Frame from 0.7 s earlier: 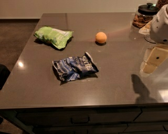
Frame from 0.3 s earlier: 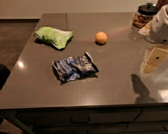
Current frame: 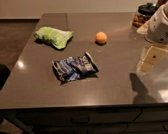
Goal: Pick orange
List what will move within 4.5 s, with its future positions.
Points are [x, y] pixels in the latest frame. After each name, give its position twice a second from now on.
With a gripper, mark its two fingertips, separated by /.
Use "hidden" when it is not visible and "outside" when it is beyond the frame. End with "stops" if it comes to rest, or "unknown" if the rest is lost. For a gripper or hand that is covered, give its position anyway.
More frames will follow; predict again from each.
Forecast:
orange: [101, 38] [101, 38] [101, 38] [101, 38] [101, 38] [101, 38] [101, 38] [101, 38] [102, 35] [103, 33]
robot gripper: [140, 74]/[137, 31] [127, 68]/[128, 30] [116, 62]/[121, 30] [107, 55]/[114, 31] [97, 48]/[107, 32] [95, 46]/[104, 32] [92, 43]/[101, 32] [95, 44]/[100, 34] [97, 41]/[100, 33] [98, 38]/[101, 30]

